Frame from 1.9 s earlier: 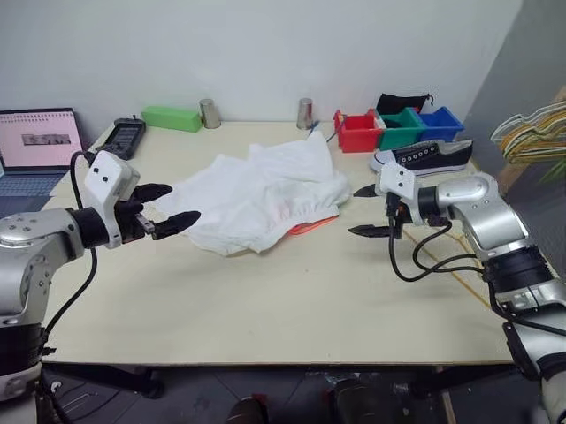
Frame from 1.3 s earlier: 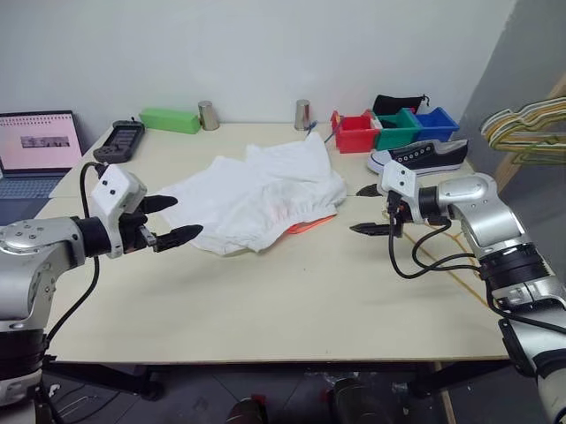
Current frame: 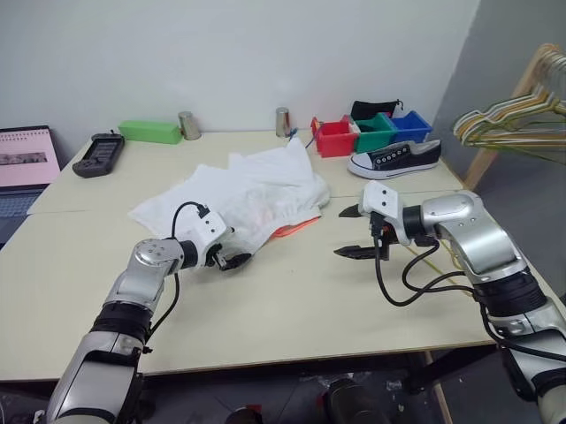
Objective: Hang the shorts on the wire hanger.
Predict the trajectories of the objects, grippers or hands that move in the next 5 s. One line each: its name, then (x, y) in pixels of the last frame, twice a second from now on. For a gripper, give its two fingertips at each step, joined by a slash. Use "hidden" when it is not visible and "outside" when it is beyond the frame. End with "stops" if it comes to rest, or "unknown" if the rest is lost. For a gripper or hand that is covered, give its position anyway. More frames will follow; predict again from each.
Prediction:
white shorts: (239, 203) (239, 217) (239, 230) (243, 239) (253, 244) (267, 245) (281, 242) (290, 243) (307, 237) (302, 238) (297, 239)
yellow wire hanger: (422, 243) (416, 242) (411, 242) (410, 241) (414, 243) (426, 246) (449, 254) (458, 259) (457, 259) (451, 255) (444, 252)
left gripper: (234, 230)/(252, 255) (261, 249)/(274, 267) (288, 269)/(296, 279) (295, 279)/(301, 288) (242, 274)/(255, 297) (194, 271)/(212, 304) (194, 275)/(214, 307) (194, 278)/(214, 312) (199, 284)/(217, 319) (210, 279)/(223, 313) (220, 273)/(230, 307)
right gripper: (338, 216)/(333, 252) (340, 216)/(334, 252) (341, 217)/(334, 252) (340, 223)/(333, 258) (329, 245)/(326, 283) (316, 272)/(315, 314) (307, 292)/(308, 315) (333, 300)/(332, 314) (375, 277)/(375, 289) (371, 276)/(371, 287) (367, 276)/(367, 287)

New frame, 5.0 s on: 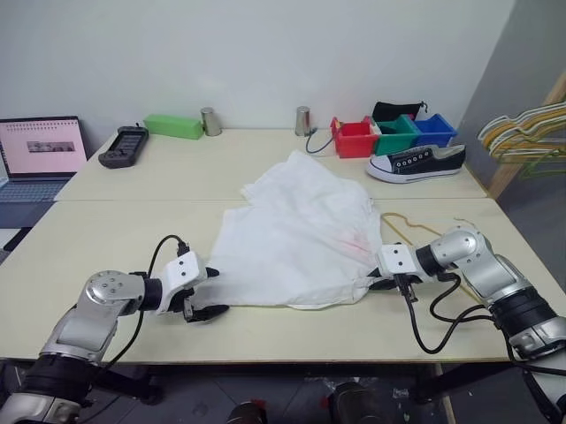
white shorts: (297, 239) (293, 239) (281, 249) (277, 266) (281, 277) (279, 286) (271, 294) (258, 298) (252, 300) stops
yellow wire hanger: (444, 252) (438, 249) (433, 247) (434, 248) (435, 248) (434, 247) (424, 244) (403, 237) (394, 237) (390, 237) (370, 203)
left gripper: (220, 273)/(230, 307) (216, 284)/(222, 298) (204, 317)/(210, 325) (199, 349)/(204, 358) (202, 350)/(204, 361) (221, 322)/(216, 353) (287, 234)/(298, 267) (330, 218)/(347, 250) (336, 219)/(353, 251) (330, 216)/(348, 247) (300, 201)/(318, 229)
right gripper: (367, 276)/(367, 287) (360, 275)/(359, 286) (348, 272)/(348, 283) (354, 289)/(355, 301) (361, 315)/(365, 330) (363, 301)/(376, 336) (412, 242)/(404, 258) (442, 240)/(429, 254) (439, 249)/(432, 257) (433, 250)/(429, 254) (419, 211)/(416, 215)

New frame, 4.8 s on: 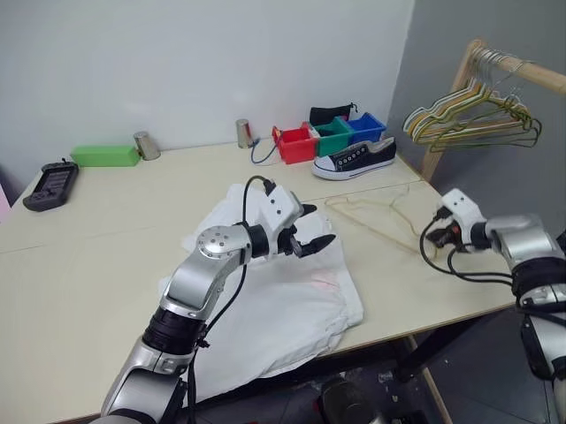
yellow wire hanger: (382, 222) (352, 176) (328, 155) (305, 165) (293, 166) (291, 164) (289, 162) (294, 179) (304, 198) (313, 202) (314, 202)
left gripper: (317, 208)/(336, 236) (273, 192)/(290, 218) (246, 177)/(260, 203) (247, 179)/(258, 207) (248, 189)/(257, 212) (250, 195)/(256, 210) (251, 202)/(256, 209) (248, 202)/(252, 208) (251, 201)/(254, 206) (261, 197)/(264, 203) (266, 194)/(268, 202)
right gripper: (428, 233)/(424, 237) (405, 178)/(403, 183) (386, 148)/(385, 153) (367, 148)/(366, 154) (357, 145)/(356, 153) (355, 144)/(354, 153) (353, 142)/(352, 154) (362, 156)/(353, 179) (370, 172)/(359, 204) (364, 182)/(360, 212) (363, 188)/(362, 204)

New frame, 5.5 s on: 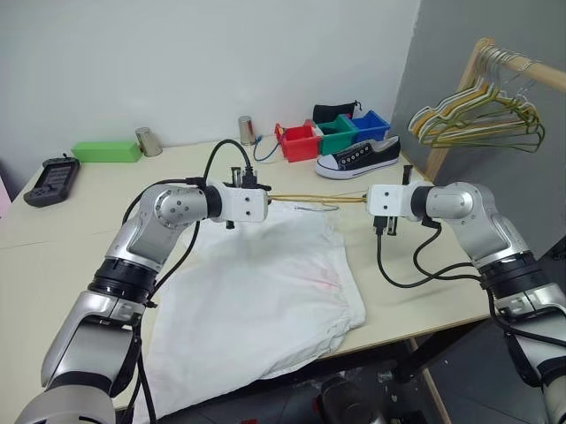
white shorts: (252, 301) (253, 300) (252, 301) (253, 300) (257, 298) (259, 296) (262, 294) (266, 293) (271, 291) (277, 278) (281, 266)
yellow wire hanger: (314, 201) (359, 203) (398, 254) (423, 292) (417, 293) (397, 294) (382, 288) (381, 268) (383, 245) (374, 210) (358, 183)
left gripper: (272, 188)/(271, 202) (278, 163)/(291, 203) (277, 226)/(295, 266) (273, 272)/(294, 310) (269, 263)/(290, 301) (268, 256)/(290, 292) (268, 252)/(289, 288) (269, 250)/(291, 287) (274, 248)/(295, 284) (259, 192)/(278, 232) (250, 140)/(266, 184)
right gripper: (363, 195)/(364, 201) (405, 223)/(403, 228) (430, 305)/(429, 309) (441, 361)/(440, 365) (432, 361)/(431, 366) (409, 362)/(409, 367) (385, 343)/(385, 348) (378, 317)/(378, 322) (380, 299)/(380, 304) (390, 258)/(389, 263) (393, 219)/(391, 223)

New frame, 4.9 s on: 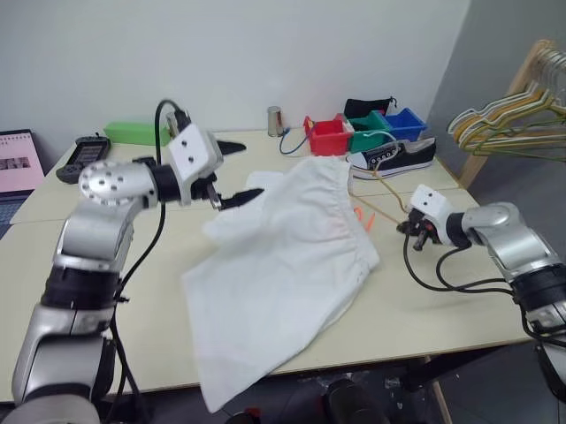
white shorts: (283, 268) (272, 263) (261, 267) (258, 269) (257, 270) (257, 270) (256, 272) (249, 282) (250, 284) (256, 284) (262, 284)
yellow wire hanger: (367, 183) (327, 181) (301, 177) (292, 180) (287, 183) (290, 182) (293, 187) (286, 199) (269, 191) (262, 200) (256, 208)
left gripper: (247, 147)/(264, 190) (262, 136)/(270, 181) (267, 152)/(269, 196) (259, 163)/(260, 196) (255, 174)/(254, 186) (256, 177)/(256, 182) (256, 182)/(256, 188) (240, 200)/(241, 205) (232, 208)/(234, 213) (231, 216)/(233, 220) (229, 224)/(232, 227)
right gripper: (398, 225)/(396, 230) (372, 201)/(370, 206) (353, 192)/(352, 196) (348, 188)/(348, 193) (345, 188)/(344, 193) (344, 187)/(343, 205) (350, 189)/(346, 223) (360, 206)/(351, 234) (313, 242)/(312, 246) (325, 233)/(324, 237) (337, 224)/(336, 228)

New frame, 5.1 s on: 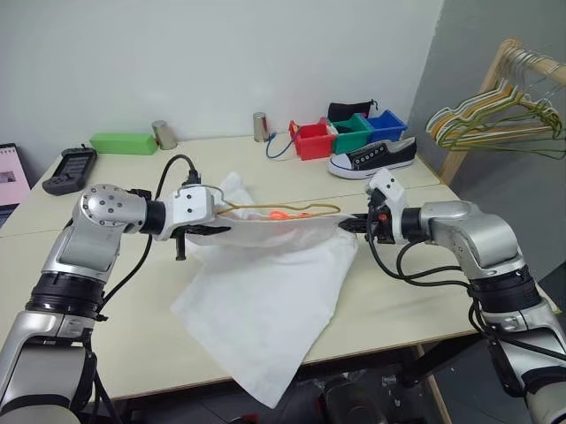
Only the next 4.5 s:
white shorts: (264, 284) (267, 283) (280, 275) (296, 269) (295, 269) (295, 268) (298, 264) (300, 261) (308, 261) (320, 264)
yellow wire hanger: (255, 210) (254, 216) (266, 214) (278, 213) (278, 213) (285, 211) (288, 212) (291, 209) (302, 202) (337, 198)
left gripper: (229, 225)/(232, 229) (225, 229)/(227, 234) (232, 225)/(232, 231) (244, 220)/(244, 226) (244, 220)/(244, 225) (246, 218)/(246, 223) (245, 217)/(245, 223) (248, 210)/(248, 220) (255, 188)/(255, 220) (247, 162)/(255, 204)
right gripper: (340, 222)/(338, 226) (333, 215)/(332, 219) (320, 201)/(318, 208) (314, 199)/(310, 215) (323, 203)/(318, 231) (334, 206)/(331, 235) (333, 210)/(333, 221) (335, 209)/(335, 216) (349, 211)/(348, 217) (377, 234)/(374, 240)

